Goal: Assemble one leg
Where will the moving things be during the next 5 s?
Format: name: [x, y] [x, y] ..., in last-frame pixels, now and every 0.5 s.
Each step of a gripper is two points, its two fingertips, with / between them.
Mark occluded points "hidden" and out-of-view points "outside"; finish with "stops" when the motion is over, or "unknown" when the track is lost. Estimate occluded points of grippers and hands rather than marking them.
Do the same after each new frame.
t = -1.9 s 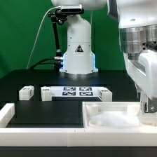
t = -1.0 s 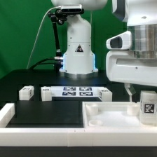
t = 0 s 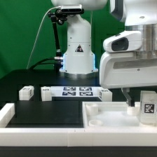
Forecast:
white table leg with tags: [149, 108] [148, 108] [145, 108] [146, 109] stops
gripper: [136, 106]/outside [141, 105]/[155, 104] [138, 105]/[152, 106] [141, 104]/[150, 108] [143, 103]/[146, 108] [145, 103]/[144, 108] [147, 100]/[148, 112] [144, 100]/outside [136, 102]/outside [131, 105]/outside [140, 105]/[154, 106]

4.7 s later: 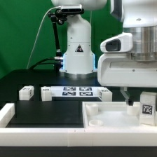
gripper: [134, 105]/outside [140, 105]/[154, 106] [140, 105]/[151, 108] [144, 104]/[149, 109] [148, 104]/[148, 109] [148, 102]/[147, 111] [143, 101]/[155, 112] [136, 101]/outside [135, 103]/outside [141, 105]/[155, 106] [140, 105]/[152, 107]

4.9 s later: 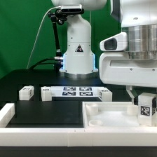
white table leg with tags: [147, 110] [147, 110] [148, 110] [148, 110] [147, 110] [147, 110] [147, 110] [147, 110] [147, 110] [144, 110] [143, 110]
gripper: [140, 105]/[153, 106] [142, 104]/[151, 108] [145, 103]/[149, 108] [148, 103]/[146, 108] [149, 101]/[145, 110] [144, 100]/[152, 110] [137, 100]/outside [132, 102]/outside [133, 103]/outside [137, 104]/[151, 105] [137, 103]/[148, 106]

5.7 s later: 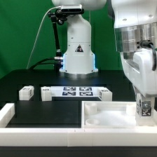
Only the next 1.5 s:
white table leg with tags: [145, 110] [142, 110] [140, 110] [139, 110]
white square tabletop: [119, 115] [117, 115] [116, 115] [115, 115]
gripper: [142, 103]/[145, 107] [145, 102]/[142, 106] [143, 102]/[140, 106] [144, 100]/[139, 109]

